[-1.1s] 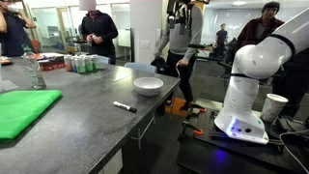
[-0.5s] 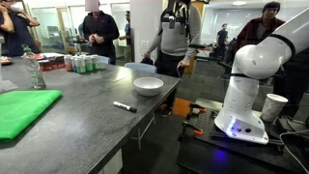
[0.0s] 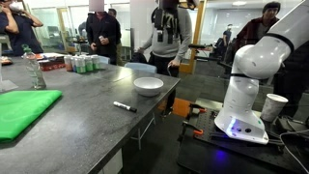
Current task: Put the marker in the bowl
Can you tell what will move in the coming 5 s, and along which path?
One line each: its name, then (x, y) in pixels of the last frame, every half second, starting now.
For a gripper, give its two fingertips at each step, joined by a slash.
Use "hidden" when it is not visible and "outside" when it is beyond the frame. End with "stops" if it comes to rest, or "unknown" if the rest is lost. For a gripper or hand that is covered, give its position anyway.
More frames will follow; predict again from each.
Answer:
black and white marker: (125, 107) (125, 107) (125, 107) (125, 107) (124, 108) (123, 109) (122, 107) (126, 96) (135, 74) (141, 72) (148, 74)
gripper: (169, 43)/(160, 41) (146, 61)/(136, 64) (137, 78)/(125, 83) (131, 89)/(118, 96) (130, 98)/(118, 107) (122, 105)/(116, 109) (118, 105)/(116, 106) (121, 94)/(119, 95) (129, 72)/(127, 72) (136, 72)/(135, 72) (143, 73)/(142, 74)

